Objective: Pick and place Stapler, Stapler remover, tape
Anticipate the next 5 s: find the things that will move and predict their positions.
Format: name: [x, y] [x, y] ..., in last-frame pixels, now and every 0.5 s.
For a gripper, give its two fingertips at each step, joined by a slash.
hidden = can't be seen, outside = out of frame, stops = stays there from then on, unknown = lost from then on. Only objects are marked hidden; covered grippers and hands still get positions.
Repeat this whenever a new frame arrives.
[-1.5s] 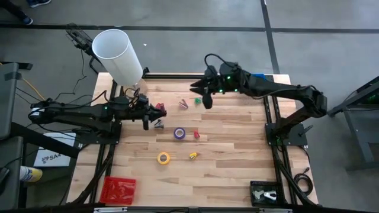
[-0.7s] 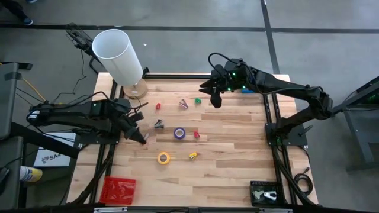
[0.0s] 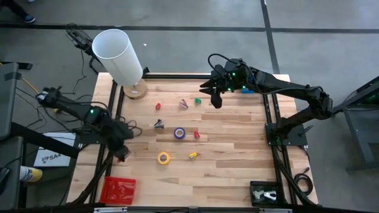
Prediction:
small red stapler: [125, 157] hidden hidden hidden hidden hidden [123, 188] stops
robot's left gripper: [123, 161]/[124, 162] [116, 182]/[116, 183] [116, 187]/[117, 189] [116, 187]/[116, 189] [114, 190]/[114, 196] [119, 193]/[120, 199] [145, 171]/[148, 176] [150, 146]/[153, 151] [144, 128]/[148, 132] stops
robot's right gripper: [199, 91]/[200, 87] [199, 91]/[200, 87] [199, 91]/[199, 88] [199, 93]/[199, 89] [199, 93]/[199, 89] [199, 92]/[199, 89] [204, 88]/[206, 84] [200, 100]/[204, 93] [194, 100]/[200, 93] [195, 103]/[200, 97] [195, 103]/[200, 97]

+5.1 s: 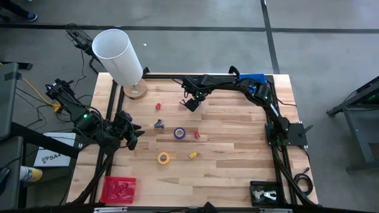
small green stapler: hidden hidden hidden hidden hidden hidden [191, 109] [184, 109] [174, 108] [170, 108] [169, 108]
robot's left gripper: [142, 127]/[145, 132] [142, 128]/[145, 132] [142, 128]/[145, 132] [142, 128]/[145, 133] [142, 128]/[145, 133] [142, 129]/[145, 133] [144, 125]/[147, 129] [149, 119]/[152, 124] [153, 111]/[156, 117] [164, 104]/[167, 113] [164, 103]/[168, 113]
robot's right gripper: [195, 104]/[200, 98] [195, 106]/[200, 100] [197, 105]/[200, 102] [199, 105]/[201, 103] [199, 106]/[200, 104] [200, 108]/[201, 106] [195, 112]/[195, 111] [185, 111]/[185, 109] [174, 112]/[174, 110] [171, 111]/[170, 108] [169, 110]/[168, 107]

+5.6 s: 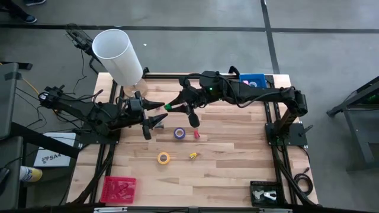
robot's left gripper: [165, 103]/[168, 113] [167, 104]/[170, 114] [167, 104]/[169, 112] [168, 107]/[169, 110] [168, 107]/[168, 109] [167, 105]/[168, 107] [164, 104]/[165, 106] [156, 128]/[156, 130] [133, 155]/[133, 156] [126, 174]/[126, 176] [128, 187]/[129, 188]
robot's right gripper: [168, 111]/[167, 108] [165, 112]/[164, 109] [166, 113]/[165, 110] [166, 113]/[165, 110] [166, 113]/[165, 110] [166, 113]/[165, 108] [175, 114]/[175, 109] [186, 104]/[186, 99] [186, 101]/[187, 97] stops

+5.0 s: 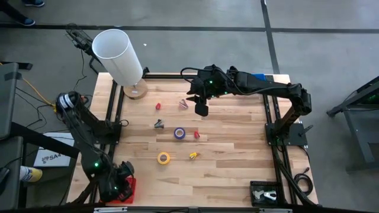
robot's left gripper: [128, 187]/[129, 188] [126, 190]/[128, 191] [125, 190]/[129, 192] [125, 188]/[131, 193] [131, 163]/[136, 167] [136, 145]/[140, 149] [134, 146]/[139, 150] stops
robot's right gripper: [187, 99]/[187, 95] [187, 99]/[187, 94] [187, 99]/[187, 95] [187, 95]/[188, 90] [185, 93]/[189, 85] [181, 100]/[186, 91] [181, 106]/[187, 99] [180, 105]/[186, 98] [179, 105]/[185, 98] stops

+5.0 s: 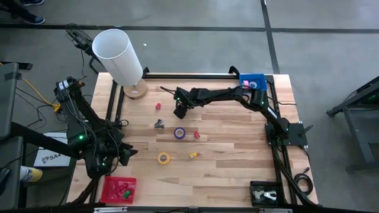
robot's left gripper: [134, 147]/[138, 152] [134, 147]/[138, 152] [134, 148]/[138, 152] [134, 147]/[138, 151] [134, 147]/[138, 151] [136, 146]/[140, 150] [139, 146]/[142, 152] [161, 142]/[163, 150] [165, 137]/[167, 145] stops
robot's right gripper: [181, 107]/[185, 101] [182, 107]/[185, 103] [183, 110]/[184, 108] [184, 112]/[185, 110] [194, 110]/[195, 107] [214, 122]/[214, 119] [225, 151]/[225, 147] [239, 181]/[241, 178] [254, 190]/[257, 188] [265, 198]/[268, 196] [264, 195]/[267, 193]

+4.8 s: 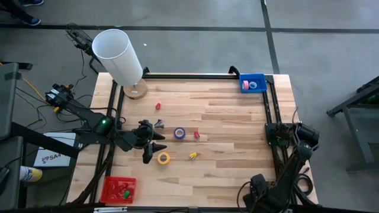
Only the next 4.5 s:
robot's left gripper: [165, 138]/[167, 146] [165, 139]/[167, 147] [165, 139]/[167, 147] [165, 139]/[167, 147] [165, 139]/[167, 147] [165, 139]/[166, 147] [165, 139]/[167, 147] [165, 137]/[167, 146] [160, 132]/[162, 140] [157, 131]/[159, 138]
robot's right gripper: [264, 195]/[267, 193] [267, 193]/[270, 191] [267, 190]/[268, 186] [269, 195]/[269, 188] [270, 195]/[270, 186] [256, 184]/[257, 175] [226, 160]/[230, 154] [206, 144]/[211, 139] [196, 138]/[204, 132] [192, 134]/[201, 128]

